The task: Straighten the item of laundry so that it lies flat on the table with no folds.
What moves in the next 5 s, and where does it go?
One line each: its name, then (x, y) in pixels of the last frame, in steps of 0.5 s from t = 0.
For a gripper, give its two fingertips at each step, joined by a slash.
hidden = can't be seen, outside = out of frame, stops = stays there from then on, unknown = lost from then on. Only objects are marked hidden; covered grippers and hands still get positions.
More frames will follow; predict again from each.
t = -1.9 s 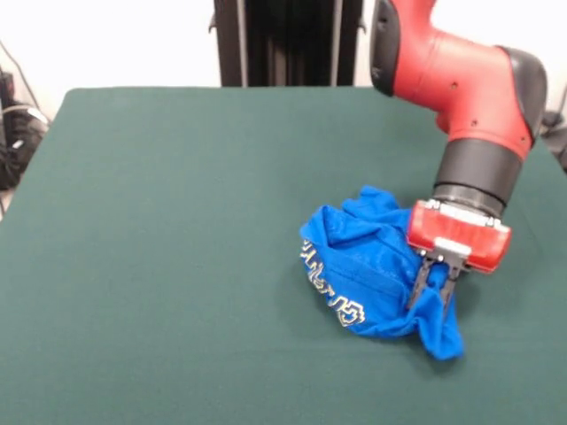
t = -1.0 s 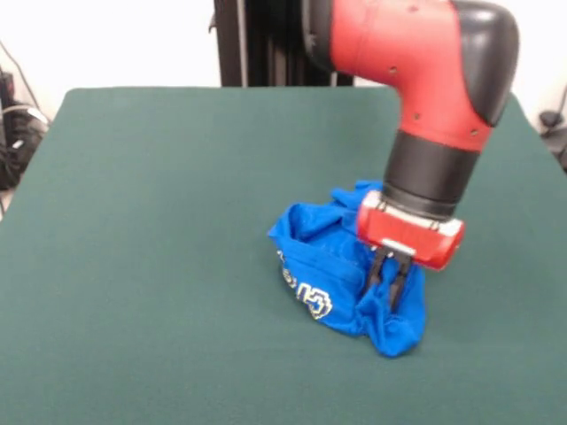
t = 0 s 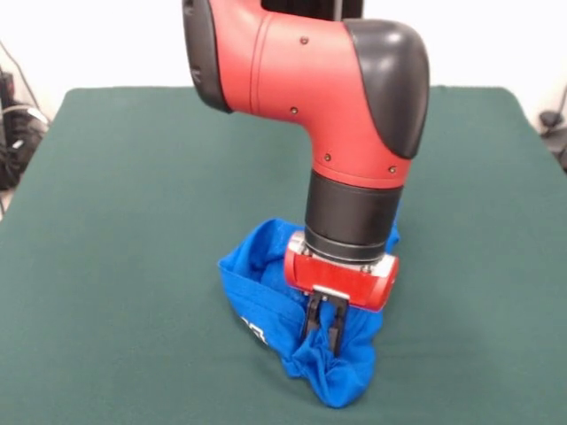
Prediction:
blue T-shirt: (314, 299) (310, 302) (311, 302) (314, 302) (315, 301) (315, 301) (315, 302) (317, 308) (317, 308) (321, 306) (327, 293)
gripper: (324, 356)/(319, 354) (336, 367)/(297, 355) (344, 360)/(304, 347) (377, 317)/(334, 304) (387, 271)/(343, 256) (373, 231)/(339, 216) (372, 224)/(341, 210) (378, 260)/(346, 247) (381, 259)/(352, 248) (377, 252)/(376, 252) (378, 234)/(377, 233)

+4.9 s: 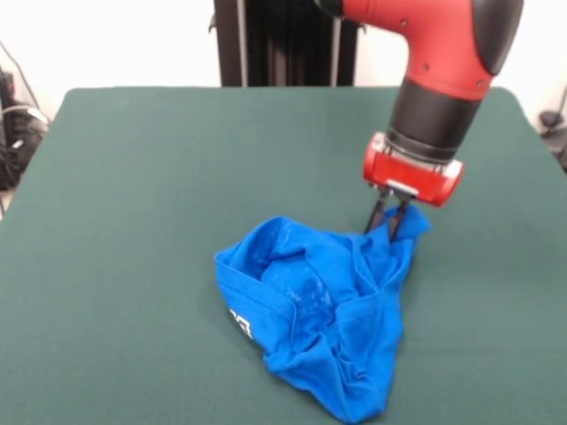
blue T-shirt: (324, 305) (338, 249) (346, 211) (355, 218) (380, 179) (353, 129) (335, 74) (381, 64) (401, 50) (449, 30) (482, 23)
gripper: (384, 245)/(383, 244) (366, 154)/(365, 153) (363, 87)/(362, 86) (387, 135)/(386, 135) (394, 69)/(393, 68) outside outside outside outside outside outside

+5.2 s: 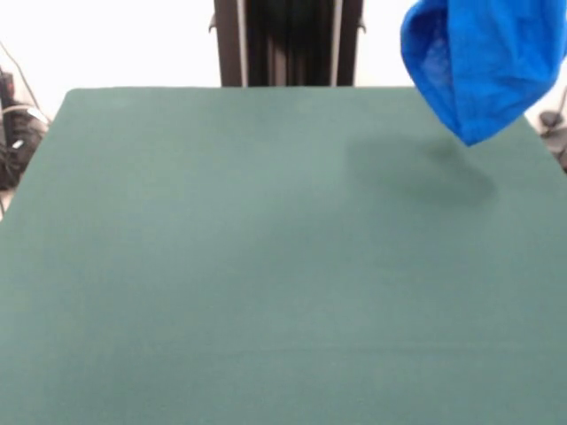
blue T-shirt: (483, 25) (438, 137) (346, 177) (241, 173) (218, 210) (260, 268) (284, 310) (363, 223) (439, 175) (507, 89) (507, 37)
gripper: outside (429, 31)/(427, 31) (350, 51)/(349, 50) (237, 20)/(235, 20) (196, 25)/(194, 24) (257, 133)/(256, 132) (299, 212)/(298, 212) (433, 136)/(432, 135) (519, 56)/(518, 56) outside outside

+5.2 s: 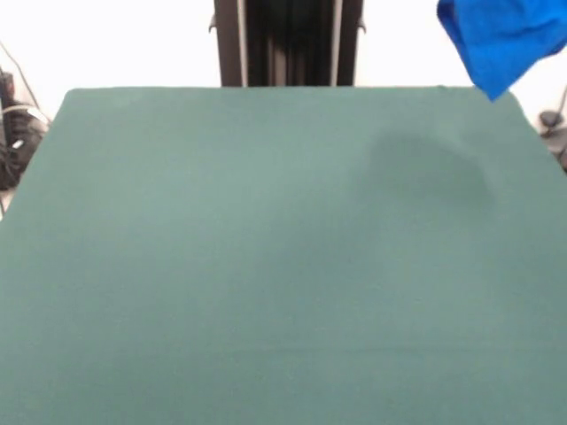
blue T-shirt: (507, 16) (368, 108) (296, 179) (227, 217) (95, 278) (56, 307) (111, 275) (193, 236) (310, 209) (386, 191) (398, 204)
gripper: outside outside (285, 85)/(285, 84) (166, 150)/(166, 149) outside outside (77, 190)/(75, 190) (262, 133)/(261, 133) (380, 97)/(379, 97) (467, 73)/(466, 72) (455, 90)/(451, 88)

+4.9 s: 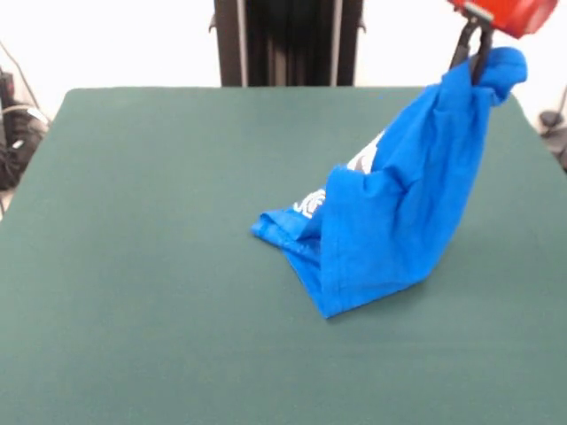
blue T-shirt: (399, 197) (397, 234) stops
gripper: (461, 82)/(460, 82) (439, 118)/(413, 98) (443, 73)/(418, 52) (390, 68)/(367, 45) (374, 146)/(346, 122) (411, 234)/(380, 207) (436, 234)/(407, 206) (403, 177)/(383, 146) (398, 232)/(379, 203) (417, 242)/(400, 214) (424, 229)/(407, 200)

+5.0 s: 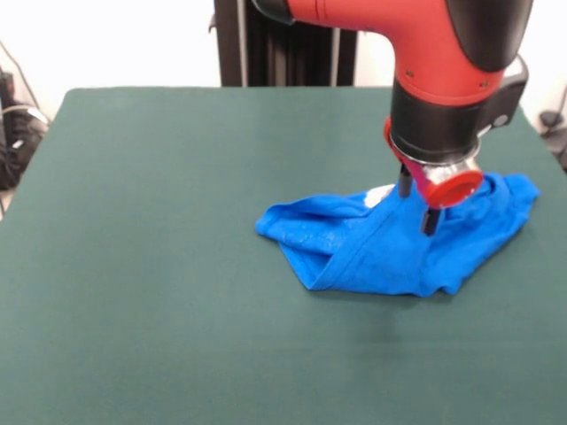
blue T-shirt: (397, 235) (397, 235) (397, 234) (396, 233) (395, 232) (395, 232) (395, 230) (331, 218) (256, 297) (226, 341) (223, 341)
gripper: (423, 230)/(406, 201) (434, 218)/(416, 189) (438, 207)/(422, 179) (401, 196)/(388, 168) (392, 203)/(380, 175) (385, 198)/(385, 198) (390, 186)/(390, 186) (274, 169)/(274, 169) (154, 239)/(154, 239) (102, 392)/(102, 392) (165, 409)/(165, 409)

